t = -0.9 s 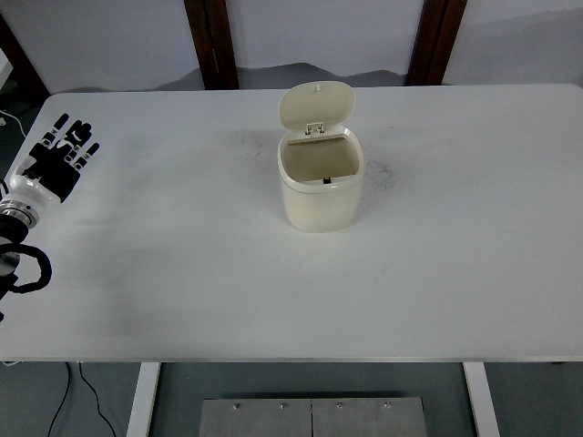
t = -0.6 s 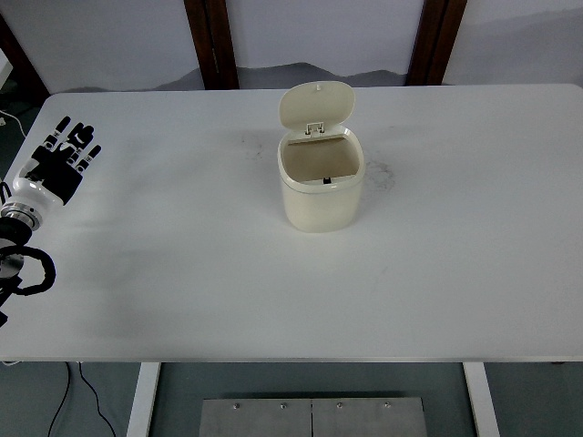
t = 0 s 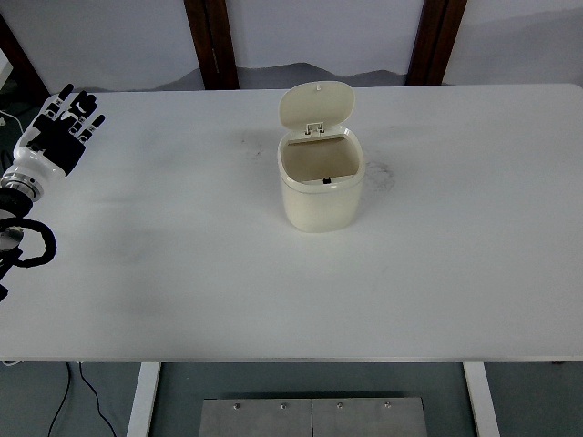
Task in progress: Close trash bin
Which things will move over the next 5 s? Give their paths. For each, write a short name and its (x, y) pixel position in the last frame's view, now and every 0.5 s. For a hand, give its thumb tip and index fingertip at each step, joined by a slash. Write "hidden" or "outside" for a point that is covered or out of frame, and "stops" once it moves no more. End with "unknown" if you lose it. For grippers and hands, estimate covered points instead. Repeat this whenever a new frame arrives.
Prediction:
cream trash bin lid: (317, 106) (317, 106) (317, 106) (317, 106) (317, 106) (317, 115) (320, 135) (321, 150) (321, 156) (317, 154) (314, 152)
black and white robot hand: (93, 96)/(71, 86) (127, 51)/(105, 27) (184, 18)/(167, 0) (264, 62)/(265, 11) (318, 107)/(339, 37) (331, 147)/(366, 81) (332, 176)/(370, 116) (327, 198)/(364, 142) (326, 209)/(364, 153) (330, 189)/(362, 132) (313, 94)/(321, 53)

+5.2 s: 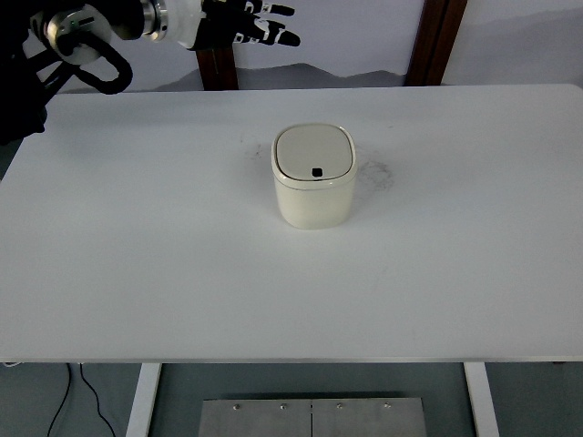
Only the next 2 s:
black and white robot hand: (299, 42)/(293, 12) (172, 3)/(149, 0) (89, 53)/(64, 32) (48, 102)/(23, 91) (45, 136)/(19, 125)

